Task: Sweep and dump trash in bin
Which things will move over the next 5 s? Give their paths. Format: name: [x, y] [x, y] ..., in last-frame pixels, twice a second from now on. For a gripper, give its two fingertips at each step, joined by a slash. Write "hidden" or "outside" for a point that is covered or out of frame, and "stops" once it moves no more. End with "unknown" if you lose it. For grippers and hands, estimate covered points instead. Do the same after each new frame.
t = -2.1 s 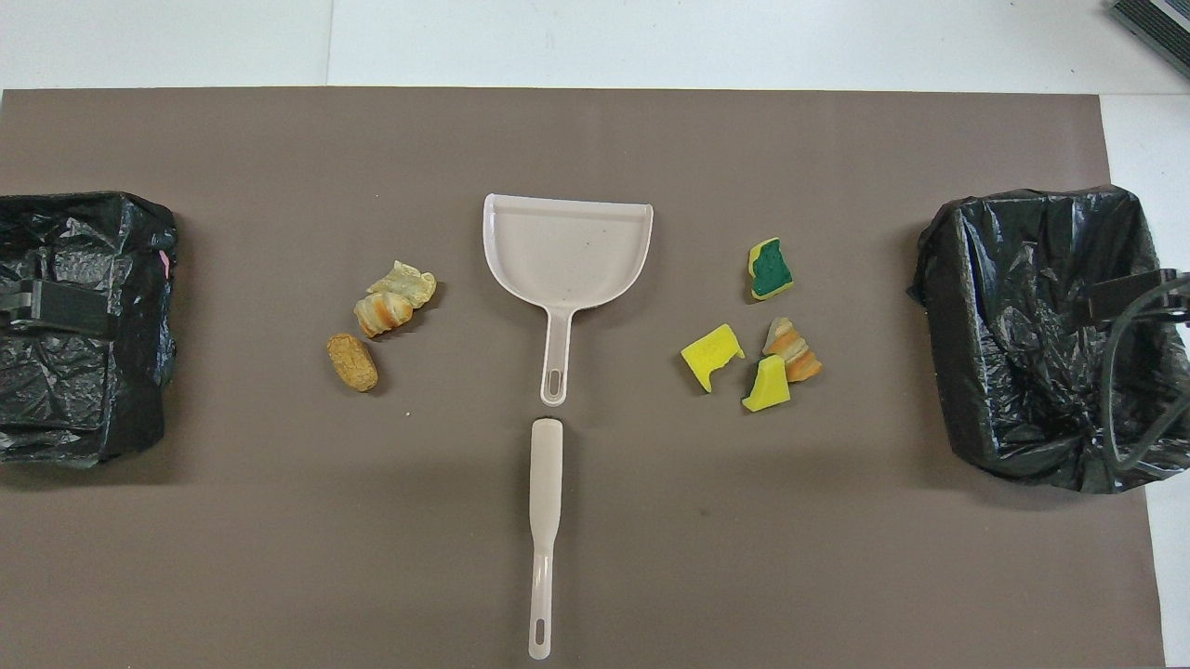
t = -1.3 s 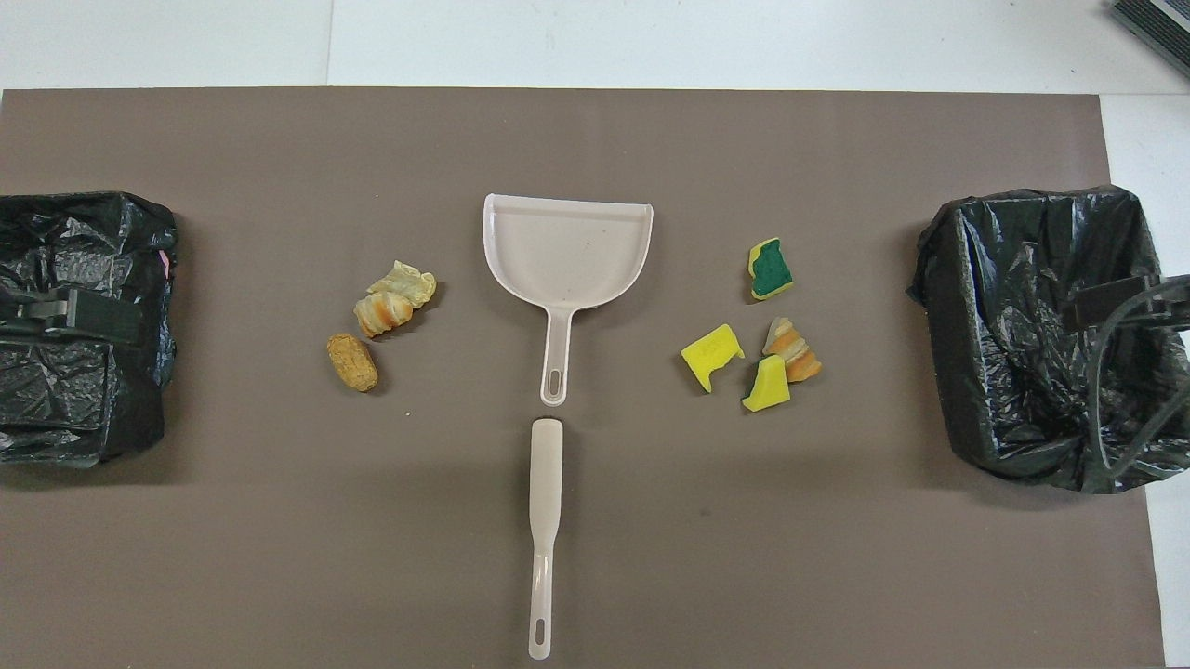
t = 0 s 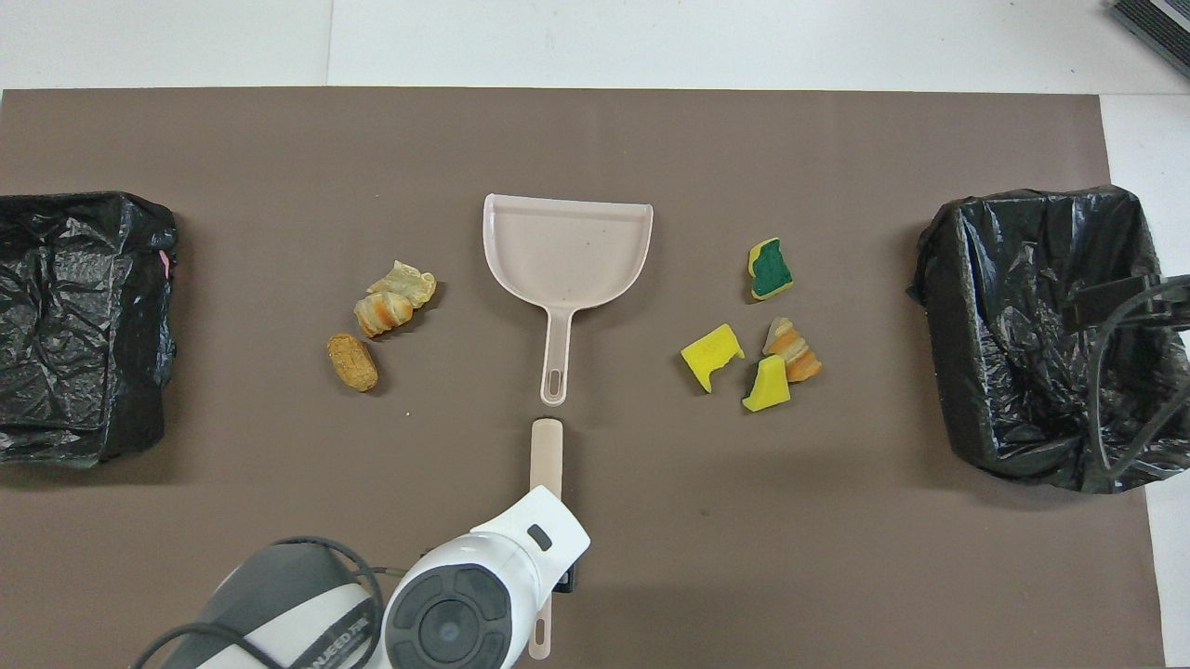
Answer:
beige dustpan: [565, 268] [565, 268] [565, 268] [565, 268] [565, 268] [565, 268] [565, 268] [565, 268] [561, 259] [578, 238] [617, 286]
beige hand brush: [545, 528] [545, 528] [542, 529] [506, 516] [421, 475] [344, 392] [269, 296] [263, 300] [264, 306] [262, 317] [276, 330]
robot's left gripper: [545, 559]/[464, 555] [581, 567]/[510, 564] [570, 579]/[522, 576] [531, 573]/[511, 571] [433, 545]/[410, 542] [281, 413]/[259, 408] [240, 327]/[221, 321] [250, 350]/[231, 345] [250, 353]/[231, 348] [257, 362]/[237, 360] [282, 376]/[262, 377]
robot's right gripper: [1177, 314]/[1075, 316] [1178, 315]/[1075, 316] [1151, 325]/[1049, 330] [1068, 323]/[969, 326] [890, 286]/[802, 278] [709, 306]/[631, 293] [609, 336]/[539, 328] [591, 364]/[541, 364] [581, 353]/[558, 356] [625, 324]/[602, 334] [713, 325]/[699, 347]

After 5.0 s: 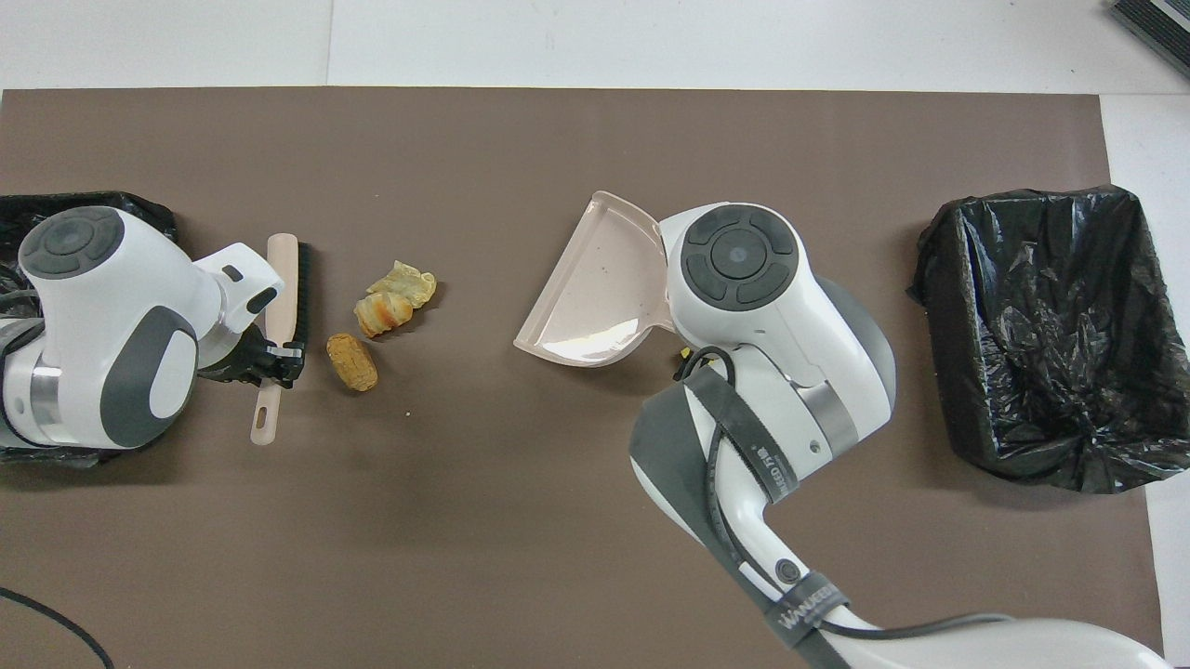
beige dustpan: [621, 292] [630, 319] [616, 326] [602, 332] [595, 334] [587, 337] [578, 349] [576, 349] [587, 351] [634, 322] [739, 288]
beige hand brush: [277, 331] [282, 333] [347, 349] [414, 365] [441, 389] [440, 412] [404, 474] [480, 441] [492, 401] [428, 400] [443, 437]
pale croissant piece: [405, 284] [405, 284] [435, 278] [466, 272] [521, 282] [561, 292] [550, 305] [549, 307] [558, 310] [606, 276] [711, 240]
striped croissant piece: [383, 312] [383, 312] [424, 317] [466, 321] [518, 338] [558, 353] [552, 368] [559, 368] [568, 369] [609, 341] [710, 308]
brown nugget: [351, 361] [351, 361] [395, 376] [439, 393] hidden hidden [443, 409] [533, 412] [551, 411] [587, 383] [682, 352]
robot's left gripper: [282, 376]/[262, 377] [287, 377]/[268, 378] [321, 389]/[301, 390] [418, 411]/[399, 411] [527, 438]/[508, 438] [463, 442]/[443, 453] [435, 489]/[418, 502] [505, 483]/[486, 489] [531, 438]/[512, 444] [413, 433]/[390, 437] [433, 487]/[409, 488]
robot's right gripper: [717, 324]/[705, 346] [735, 308]/[733, 333] [713, 306]/[714, 329] [704, 308]/[705, 332] [691, 309]/[693, 332] [690, 308]/[693, 331] [681, 313]/[685, 336] [679, 314]/[683, 337] [693, 314]/[698, 337] [735, 301]/[738, 325] [876, 267]/[875, 294]

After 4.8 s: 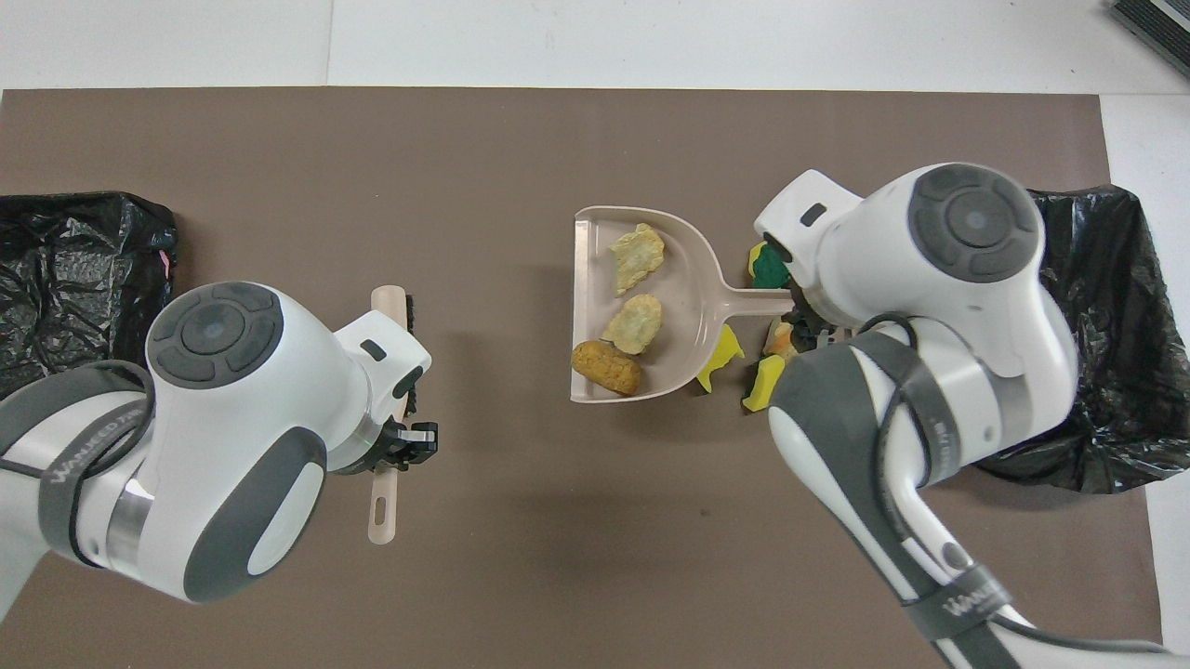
beige dustpan: [662, 303] [820, 272] [1006, 289] [1147, 342] [1162, 368] [1172, 357] [1178, 334] [1169, 337] [1059, 287] [909, 225] [742, 207]
beige hand brush: [387, 405] [503, 470] [543, 522] [541, 526] [556, 531] stops
pale croissant piece: [636, 255] [790, 224] [961, 244] [1109, 297] [1114, 314] [1125, 302] [1052, 277] [1024, 269] hidden hidden hidden
striped croissant piece: [634, 323] [790, 292] [971, 311] [1127, 362] [1122, 375] [1127, 362] [1034, 341] [1002, 326] hidden hidden hidden
brown nugget: [608, 366] [761, 337] [941, 356] [1094, 407] [1053, 417] [1010, 414] [1010, 414] [1010, 414] [1010, 414] hidden hidden
robot's left gripper: [399, 456]/[376, 458] [512, 520]/[489, 521] [558, 575]/[538, 575] [552, 574]/[532, 574] [574, 564]/[509, 567] [504, 441]/[430, 461] [361, 398]/[285, 409] [251, 398]/[168, 395] [161, 410]/[56, 402] [144, 387]/[35, 379] [137, 376]/[24, 373]
robot's right gripper: [792, 286]/[792, 313] [960, 257]/[959, 284] [1155, 276]/[1155, 304] outside outside outside outside outside outside [1020, 315]/[993, 329] [755, 319]/[728, 323]

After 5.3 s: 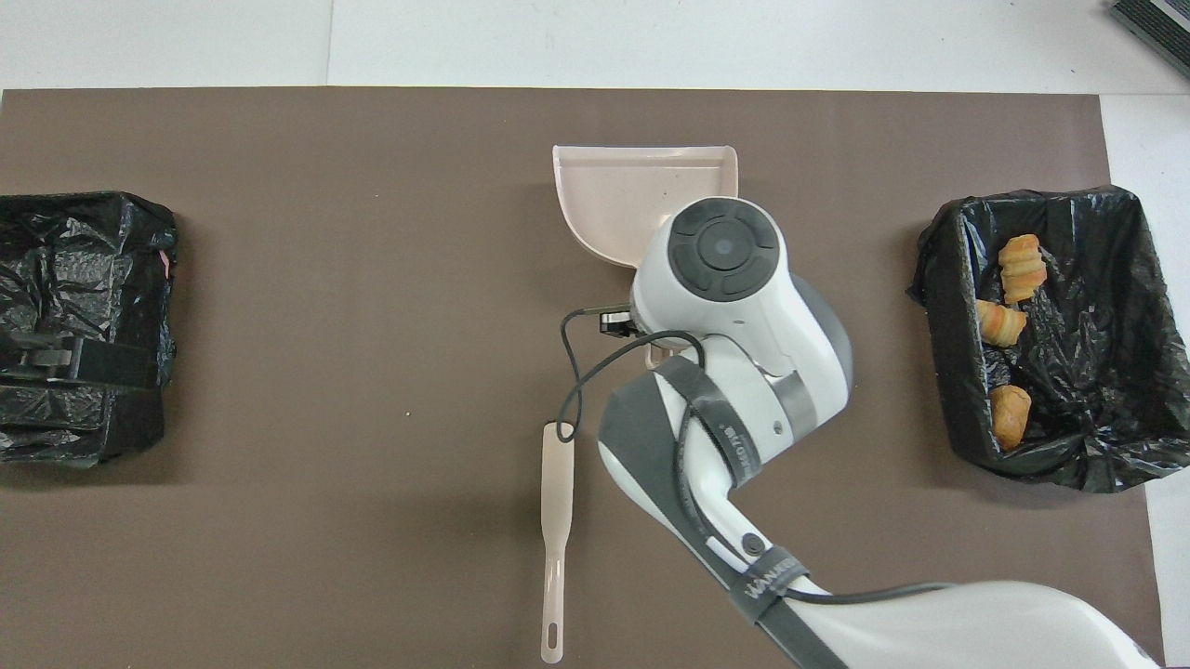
beige dustpan: [647, 223] [569, 239] stops
beige hand brush: [556, 531] [556, 531] [556, 531] [556, 531] [556, 531] [556, 531] [556, 531] [558, 532] [577, 526] [634, 494] [723, 445]
robot's right gripper: [666, 327]/[641, 328] [573, 341]/[549, 339] [591, 325]/[528, 319] [615, 356]/[537, 351] [615, 435]/[539, 427] [580, 518]/[506, 512] [576, 567]/[508, 559] [574, 585]/[523, 579] [574, 587]/[554, 584] [640, 552]/[619, 548] [729, 502]/[706, 499]

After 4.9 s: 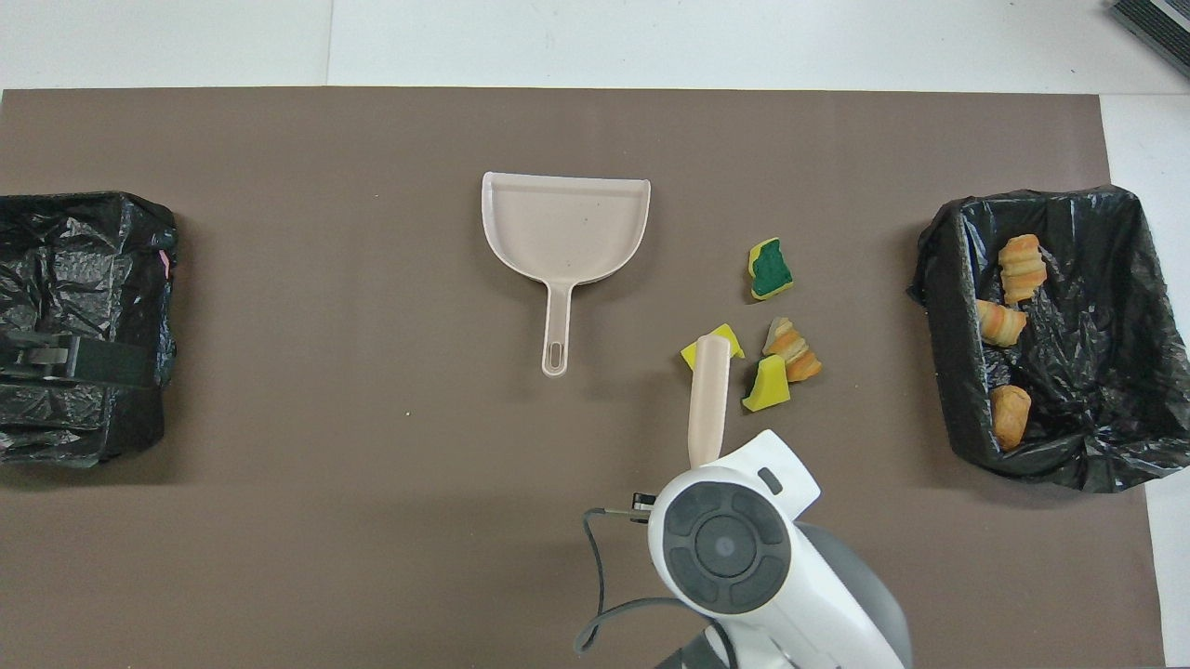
beige dustpan: [563, 243] [563, 243] [563, 243] [563, 243] [563, 243] [563, 243] [563, 243] [563, 241] [545, 223] [429, 261] [389, 320]
beige hand brush: [703, 453] [804, 408] [851, 399] [871, 402] [868, 402] [872, 396] [871, 396] [853, 400] [775, 416] [745, 416] [781, 365]
striped croissant piece: [792, 349] [792, 349] [792, 349] [792, 349] [792, 349] [792, 349] [792, 349] [784, 351] [720, 362] [687, 370] [681, 370]
notched yellow sponge piece: [710, 353] [710, 353] [710, 353] [710, 353] [710, 353] [710, 353] [710, 353] [706, 354] [669, 357] [636, 359] [628, 361]
small yellow sponge piece: [768, 385] [768, 385] [768, 385] [768, 385] [768, 385] [768, 385] [768, 385] [760, 386] [695, 398] [664, 410] [660, 413]
robot's left gripper: [134, 371]/[21, 370] [134, 371]/[21, 370] [135, 376]/[23, 374] [343, 326]/[242, 309] [550, 272]/[471, 273] [596, 314]/[526, 314] [607, 337]/[539, 335] [578, 333]/[542, 332] [515, 315]/[492, 306] [302, 339]/[284, 319] [241, 368]/[234, 344]
robot's right gripper: [710, 511]/[688, 508] [815, 463]/[793, 462] [886, 449]/[864, 451] [900, 455]/[879, 458] [900, 447]/[879, 451] [903, 444]/[882, 448] [902, 444]/[881, 448] [887, 443]/[868, 447] [801, 466]/[782, 469] [740, 480]/[720, 481] [808, 418]/[787, 421]

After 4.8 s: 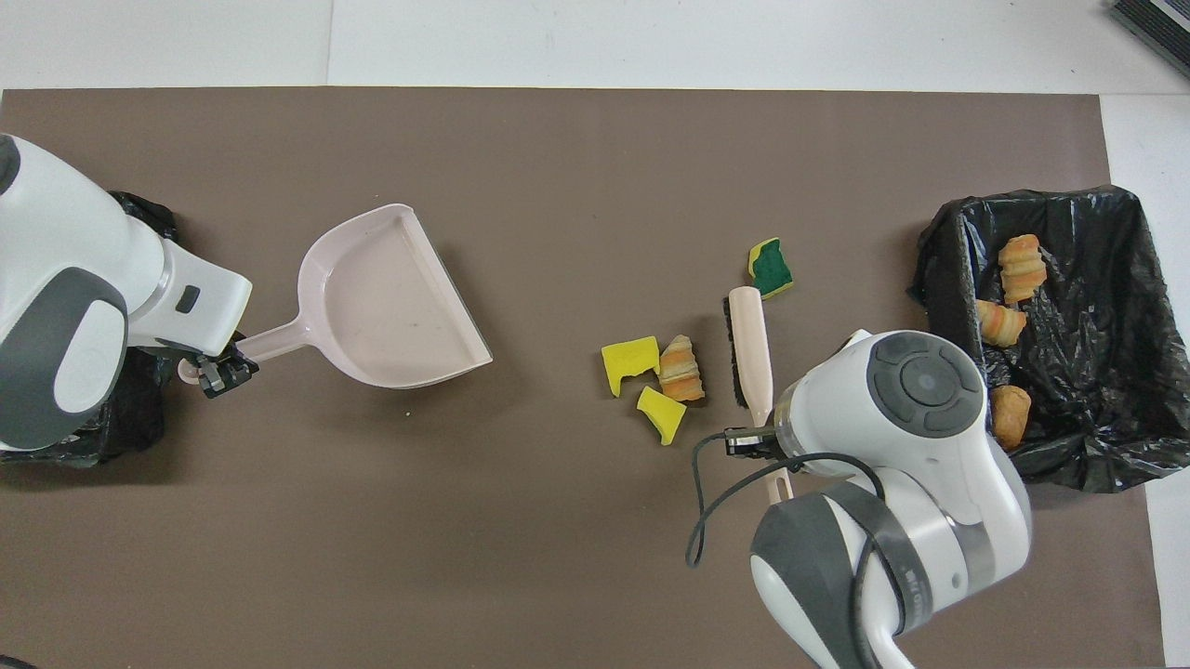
beige dustpan: [370, 310] [426, 340] [448, 352] [459, 361] [486, 379] [504, 390] [504, 390] [504, 390] [499, 387] [489, 385] [480, 388]
beige hand brush: [759, 392] [824, 313] [828, 286] [771, 324] [755, 351] [775, 373] [729, 400] [632, 403] [598, 397] [648, 421] [727, 478]
striped croissant piece: [681, 370] [681, 370] [681, 370] [673, 377] [663, 390] [658, 398] [646, 401] [561, 401] [493, 401] [483, 404] [472, 407]
notched yellow sponge piece: [628, 361] [628, 361] [628, 361] [621, 364] [605, 370] [595, 374] [583, 375] [536, 359] [491, 350] [472, 356] [463, 359]
small yellow sponge piece: [660, 413] [660, 413] [660, 413] [659, 421] [657, 434] [656, 440] [649, 443] hidden hidden hidden [634, 448]
green and yellow sponge piece: [768, 268] [768, 268] [765, 271] [718, 314] [683, 342] [675, 347] [662, 352] [597, 356] [540, 358] [524, 360] [515, 364]
robot's left gripper: [240, 366]/[230, 342] [308, 385]/[301, 362] [335, 399]/[327, 377] [337, 406]/[329, 383] [387, 425]/[380, 402] [394, 440]/[387, 418] [395, 441]/[387, 418] [394, 441]/[387, 418] [394, 440]/[386, 417] [377, 432]/[369, 409] [366, 432]/[360, 408]
robot's right gripper: [781, 443]/[760, 444] [876, 353]/[857, 359] [869, 298]/[854, 311] [819, 344]/[807, 358] [772, 396]/[756, 408] [820, 414]/[800, 418] [751, 452]/[732, 452] [642, 467]/[623, 467] [577, 447]/[557, 447] [699, 460]/[678, 460] [743, 557]/[722, 556]

